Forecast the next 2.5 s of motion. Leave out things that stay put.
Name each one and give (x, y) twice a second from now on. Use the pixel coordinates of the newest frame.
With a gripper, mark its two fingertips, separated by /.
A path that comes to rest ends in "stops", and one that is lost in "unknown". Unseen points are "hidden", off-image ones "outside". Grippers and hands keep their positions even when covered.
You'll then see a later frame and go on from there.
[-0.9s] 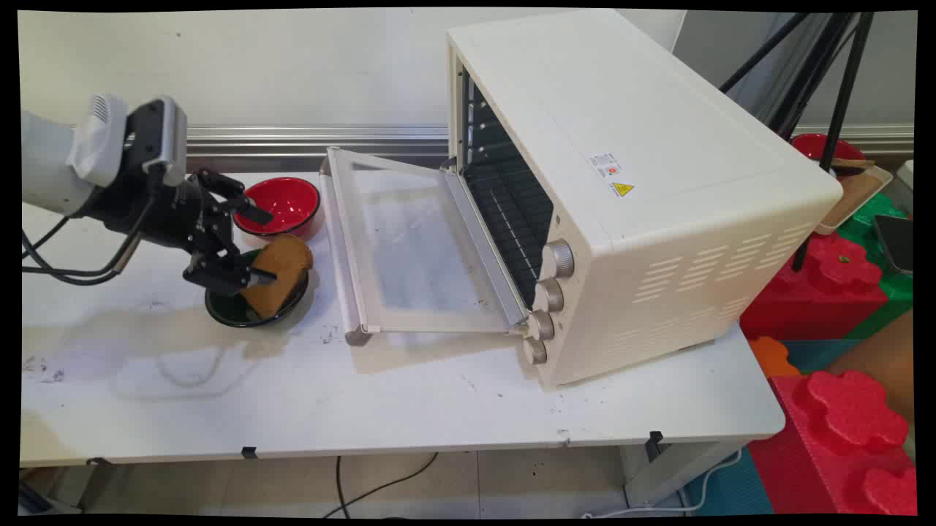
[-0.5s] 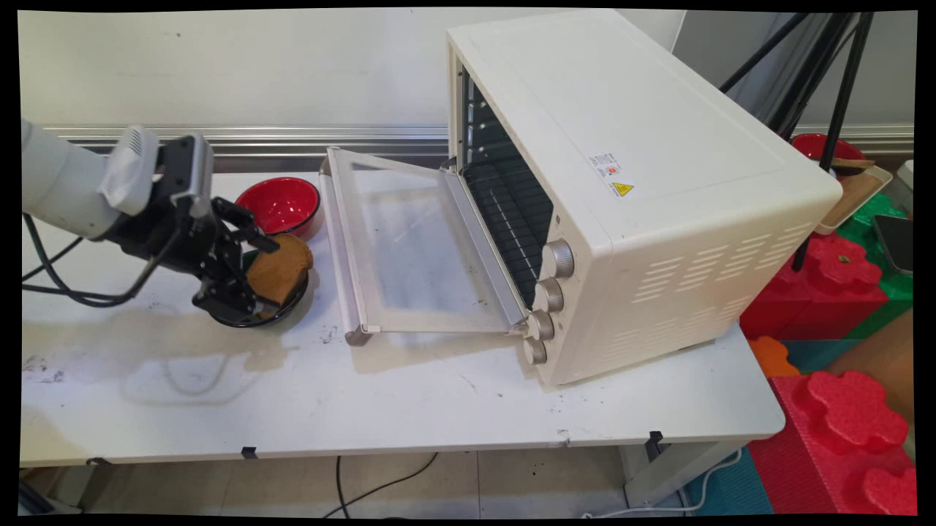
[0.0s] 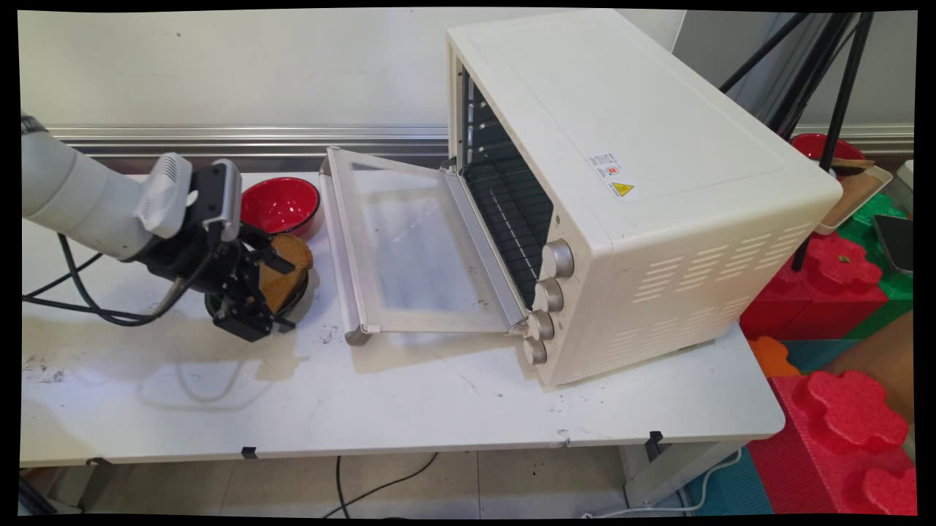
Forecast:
black robot gripper: (294, 326)/(294, 269) (305, 338)/(304, 283) (319, 327)/(317, 288) (334, 314)/(331, 293) (344, 297)/(341, 284) (350, 279)/(347, 267)

